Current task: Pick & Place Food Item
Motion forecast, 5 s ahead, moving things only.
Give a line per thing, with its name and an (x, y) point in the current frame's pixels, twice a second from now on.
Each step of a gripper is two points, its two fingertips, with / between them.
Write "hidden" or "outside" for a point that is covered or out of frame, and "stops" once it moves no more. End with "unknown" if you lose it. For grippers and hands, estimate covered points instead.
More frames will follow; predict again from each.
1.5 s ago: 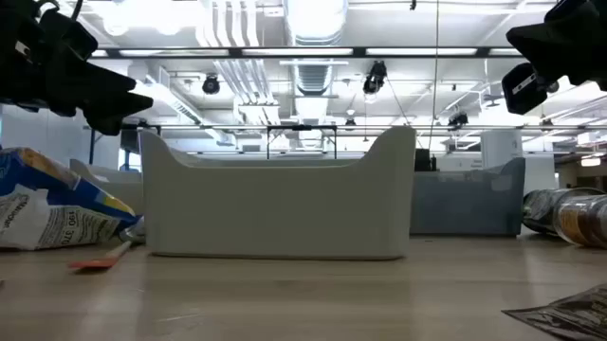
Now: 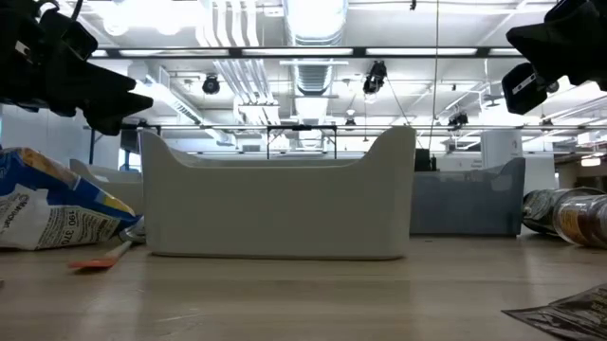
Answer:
robot's left gripper: (152, 103)/(134, 87) (152, 103)/(134, 87) (152, 103)/(134, 87) (152, 103)/(134, 87) (154, 99)/(137, 83) (171, 78)/(170, 60) (204, 108)/(212, 90) (231, 115)/(241, 98) (243, 145)/(254, 130) (236, 180)/(255, 169) (245, 180)/(254, 178)
robot's right gripper: (510, 36)/(509, 37) (510, 36)/(509, 37) (502, 32)/(501, 33) (498, 2)/(498, 2) (477, 6)/(477, 7) (472, 12)/(472, 12) stops

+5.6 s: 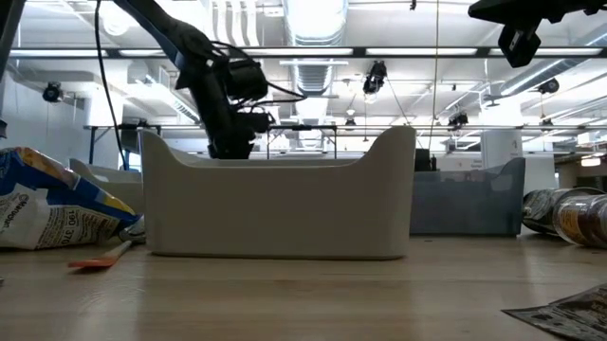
small dark box: hidden hidden hidden (241, 179) (218, 129) (180, 121) (155, 161) (144, 191) hidden hidden hidden
robot's left gripper: (242, 188)/(249, 188) (244, 192)/(250, 193) (244, 194)/(247, 195) (238, 175)/(240, 174) (212, 121)/(213, 117) (172, 118)/(168, 113) (154, 157)/(148, 154) (152, 189)/(147, 189) (155, 189)/(151, 190) (154, 190)/(151, 191) (151, 191)/(146, 192)

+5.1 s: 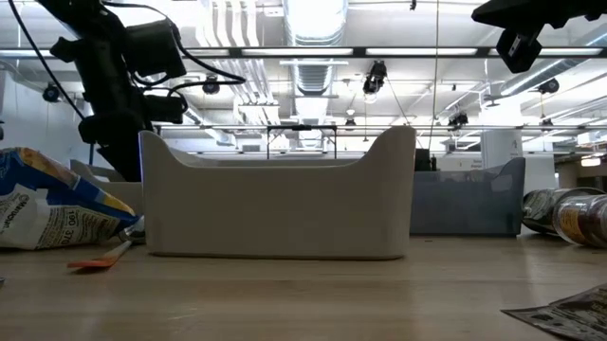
blue and white snack bag: (49, 203) (49, 203) (49, 203) (49, 203) (49, 203) (49, 203) (44, 204) (39, 202) (47, 183) (54, 128) (132, 55)
robot's left gripper: (151, 191)/(146, 193) (165, 168)/(160, 167) (116, 151)/(117, 115) (47, 130)/(67, 88) outside outside outside outside outside (12, 39)/(12, 39) outside
robot's right gripper: (473, 17)/(472, 17) (473, 17)/(472, 17) (473, 17)/(472, 17) (473, 19)/(472, 20) (473, 29)/(473, 29) stops

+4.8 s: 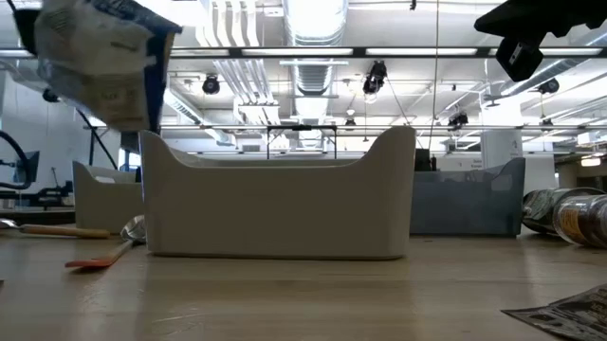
blue and white snack bag: (107, 57) (170, 51) (212, 75) (223, 110) (229, 120) (225, 140) (222, 157) (215, 163) (210, 168) (206, 172) (205, 173)
robot's left gripper: outside outside (202, 28)/(202, 28) (216, 55)/(216, 55) (222, 69)/(222, 69) (222, 90)/(221, 90) (213, 108)/(213, 108) (188, 110)/(186, 109) (195, 112)/(173, 107) (188, 105)/(157, 95) (201, 70)/(192, 50)

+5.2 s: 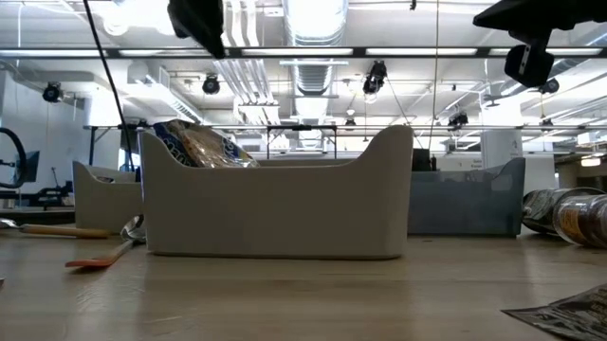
robot's left gripper: (224, 54)/(221, 31) (236, 32)/(238, 10) (226, 44)/(230, 19) (227, 46)/(230, 22) (224, 48)/(227, 24) (223, 49)/(225, 26) (222, 51)/(224, 28) (219, 54)/(221, 32) (219, 54)/(221, 32) (216, 58)/(217, 36) (215, 58)/(217, 37)
robot's right gripper: (474, 22)/(474, 23) (461, 11)/(461, 12) (460, 11)/(459, 11) (455, 43)/(456, 49) (472, 105)/(486, 122) (494, 146)/(514, 158) (528, 171)/(552, 176) (543, 196)/(568, 196) (561, 220)/(586, 218) (573, 232)/(576, 232) (573, 231)/(575, 231)

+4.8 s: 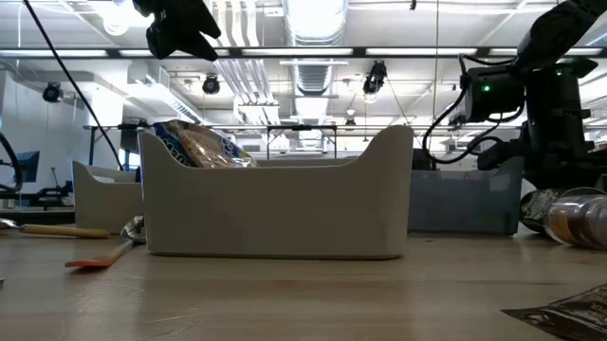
clear plastic bottle with orange label: (583, 221) (571, 222) (545, 222) (536, 222) (528, 222) (529, 222) (544, 222) (535, 222) (526, 222) stops
robot's right gripper: (574, 233)/(576, 232) (557, 214)/(557, 214) (555, 208)/(555, 208) (525, 219)/(531, 220) (525, 217)/(558, 220) (544, 213)/(581, 212) (551, 230)/(589, 230) (570, 233)/(573, 233) (558, 221)/(560, 221) (539, 198)/(541, 198) (495, 141)/(496, 142)

